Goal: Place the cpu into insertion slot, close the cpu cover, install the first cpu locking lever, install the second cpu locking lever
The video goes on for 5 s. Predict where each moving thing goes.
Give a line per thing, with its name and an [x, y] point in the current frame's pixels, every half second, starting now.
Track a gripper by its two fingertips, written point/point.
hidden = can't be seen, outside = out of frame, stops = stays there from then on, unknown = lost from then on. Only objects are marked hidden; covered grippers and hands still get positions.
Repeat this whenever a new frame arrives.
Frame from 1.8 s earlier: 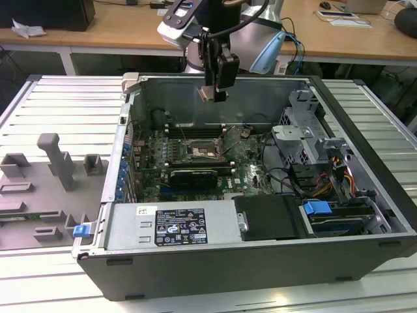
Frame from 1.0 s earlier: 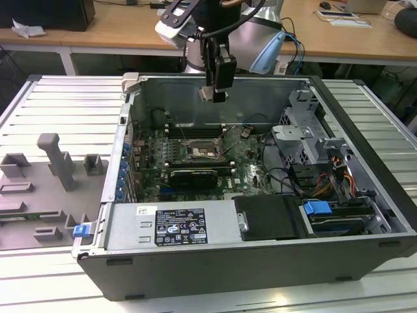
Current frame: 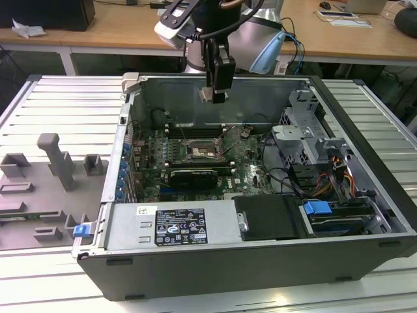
silver square CPU: [213, 95] [213, 97] [213, 98] [212, 100] [212, 101] [212, 102] [210, 105] [209, 107] [209, 108] stops
gripper: [218, 114]/[212, 99] [218, 115]/[212, 101] [217, 118]/[212, 103] [217, 119]/[211, 104] [217, 119]/[211, 105] [217, 121]/[211, 106] [215, 124]/[209, 109] [214, 125]/[209, 111] [214, 127]/[209, 112] stops

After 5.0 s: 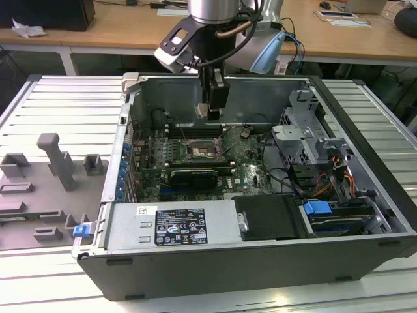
silver square CPU: [208, 111] [208, 112] [208, 114] [208, 115] [207, 117] [207, 119] [207, 121] [207, 124] [207, 126] [207, 129] [207, 133]
gripper: [213, 129]/[208, 114] [213, 131]/[208, 116] [213, 132]/[207, 118] [212, 134]/[207, 119] [212, 135]/[207, 120] [212, 137]/[207, 122] [212, 139]/[207, 124] [211, 142]/[208, 127] [211, 144]/[208, 129] [211, 146]/[208, 131] [210, 150]/[208, 135]

